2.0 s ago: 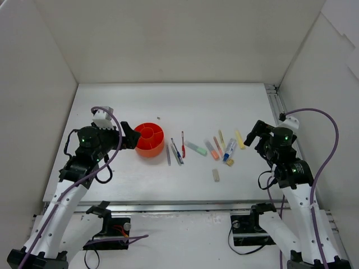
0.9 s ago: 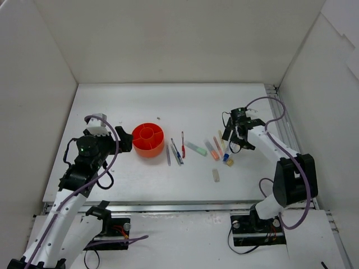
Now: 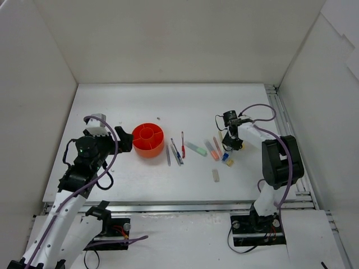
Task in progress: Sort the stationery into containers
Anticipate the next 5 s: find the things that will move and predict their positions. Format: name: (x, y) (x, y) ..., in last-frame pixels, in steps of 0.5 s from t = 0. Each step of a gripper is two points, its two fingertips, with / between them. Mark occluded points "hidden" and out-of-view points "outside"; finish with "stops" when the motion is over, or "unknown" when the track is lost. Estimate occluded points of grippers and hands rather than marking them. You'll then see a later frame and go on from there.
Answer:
clear bottle with blue cap: (229, 150) (230, 142) (210, 139) hidden hidden (178, 132) (178, 129) (178, 125) (177, 124) (174, 123) (173, 122)
robot's left gripper: (113, 136)/(132, 135) (143, 137)/(159, 145) (186, 142)/(199, 157) (182, 138)/(197, 153) (182, 133)/(195, 144) (180, 130)/(194, 140) (178, 129)/(193, 138) (170, 135)/(188, 147) (174, 132)/(186, 139) (175, 129)/(183, 134) (174, 127)/(184, 133)
robot's right gripper: (229, 146)/(232, 148) (231, 135)/(235, 137) (209, 132)/(211, 136) (182, 133)/(183, 138) (177, 131)/(177, 136) (177, 129)/(177, 133) (177, 126)/(177, 130) (179, 119)/(178, 124) (174, 122)/(174, 126) (174, 120)/(173, 124) (171, 118)/(171, 123)

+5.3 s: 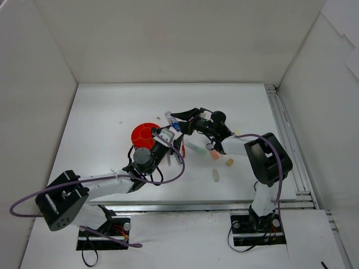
clear bottle with blue cap: (173, 121) (172, 124) (169, 130) (169, 131) (169, 133) (167, 134) hidden hidden (137, 123) (143, 129) hidden
robot's left gripper: (173, 127)/(184, 133) (180, 127)/(180, 127) (167, 120)/(185, 134) (170, 128)/(186, 145) (168, 129)/(182, 143) (172, 134)/(174, 136) (163, 130)/(165, 131) (132, 118)/(135, 118) (138, 115)/(140, 115) (142, 122)/(145, 122) (142, 125)/(147, 125)
robot's right gripper: (171, 118)/(170, 122) (167, 122)/(167, 126) (164, 127)/(164, 131) (165, 127)/(165, 132) (165, 129)/(165, 134) (164, 130)/(164, 135) (163, 128)/(163, 134) (174, 117)/(176, 133) (222, 109)/(239, 118) (236, 120)/(255, 129) (232, 123)/(253, 130)

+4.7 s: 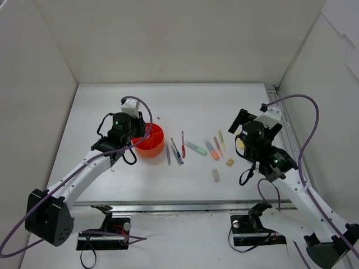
green highlighter: (196, 148) (196, 148) (196, 148) hidden hidden (196, 149) (190, 156) (187, 167) (187, 166) (187, 162) (174, 152)
robot's left gripper: (143, 123)/(145, 123) (136, 122)/(152, 124) (124, 125)/(144, 129) (125, 137)/(144, 142) (125, 139)/(145, 143) (129, 138)/(148, 144) (152, 141)/(163, 156) (177, 153)/(180, 174) (188, 161)/(187, 174) (188, 169)/(188, 171) (183, 156)/(184, 158)
robot's right gripper: (237, 121)/(257, 129) (224, 131)/(245, 134) (200, 151)/(217, 142) (189, 160)/(202, 148) (193, 160)/(204, 151) (200, 159)/(202, 157) (190, 164)/(193, 164) (190, 175)/(192, 176) (189, 173)/(192, 174) (188, 169)/(190, 170) (183, 151)/(200, 154)

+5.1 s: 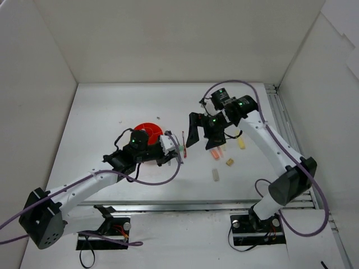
green highlighter: (173, 151) (119, 119) (124, 118) (135, 123) (138, 123) (139, 129) stops
thick orange highlighter: (211, 150) (211, 150) (211, 150) (211, 150) (211, 150) (211, 150) (211, 150) (211, 150) (210, 149) (202, 153) (192, 165)
robot's left gripper: (178, 152)/(179, 153) (121, 118)/(123, 118) (128, 116)/(130, 116) (140, 122)/(142, 123) (142, 121)/(143, 122) (134, 121)/(139, 123) (119, 119)/(137, 125) (118, 128)/(136, 133) (120, 129)/(138, 135) (126, 130)/(143, 138) (166, 139)/(172, 158)
robot's right gripper: (187, 146)/(204, 149) (226, 130)/(246, 137) (226, 129)/(247, 134) (225, 130)/(246, 134) (224, 131)/(245, 135) (223, 133)/(244, 136) (211, 146)/(230, 145) (204, 156)/(219, 154) (206, 157)/(214, 156) (204, 160)/(207, 160) (193, 171)/(196, 172)

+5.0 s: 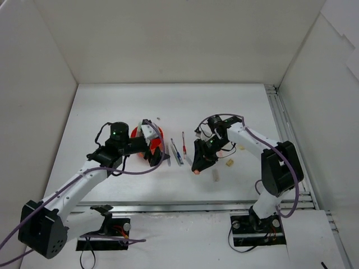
thick orange highlighter: (192, 165) (191, 166) (187, 164) (165, 148) (143, 131) (124, 118) (128, 120) (137, 121) (138, 119) (139, 125) (139, 129)
robot's left gripper: (163, 138)/(171, 156) (185, 154)/(184, 174) (190, 158)/(189, 172) (189, 165)/(189, 167) (157, 135)/(158, 136) (122, 115)/(124, 116) (137, 120)/(138, 120) (139, 116)/(140, 117) (143, 115)/(144, 116) (145, 118)/(146, 119) (141, 122)/(147, 123)
robot's right gripper: (193, 171)/(196, 171) (192, 172)/(195, 173) (188, 170)/(190, 171) (187, 166)/(192, 167) (203, 137)/(222, 138) (220, 129)/(240, 134) (222, 130)/(242, 134) (224, 130)/(245, 134) (230, 133)/(251, 137) (234, 133)/(255, 137) (233, 133)/(254, 138)

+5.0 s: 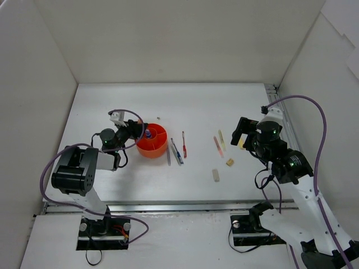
thick yellow highlighter: (240, 140) (240, 140) (240, 140) (240, 140) (238, 141) (236, 142) (210, 148) (194, 163) (189, 166) (189, 163) (169, 151)
robot's left gripper: (141, 122)/(147, 123) (133, 110)/(147, 115) (121, 106)/(140, 108) (107, 125)/(128, 126) (112, 127)/(131, 128) (116, 127)/(135, 129) (152, 136)/(162, 153) (179, 144)/(182, 166) (187, 156)/(187, 173) (186, 169)/(186, 170) (179, 156)/(180, 158)
robot's right gripper: (233, 133)/(254, 138) (232, 134)/(253, 139) (231, 135)/(251, 140) (232, 142)/(249, 146) (231, 144)/(245, 147) (233, 148)/(236, 149) (210, 150)/(213, 150) (191, 171)/(193, 172) (188, 171)/(190, 172) (189, 170)/(190, 171) (188, 154)/(202, 154)

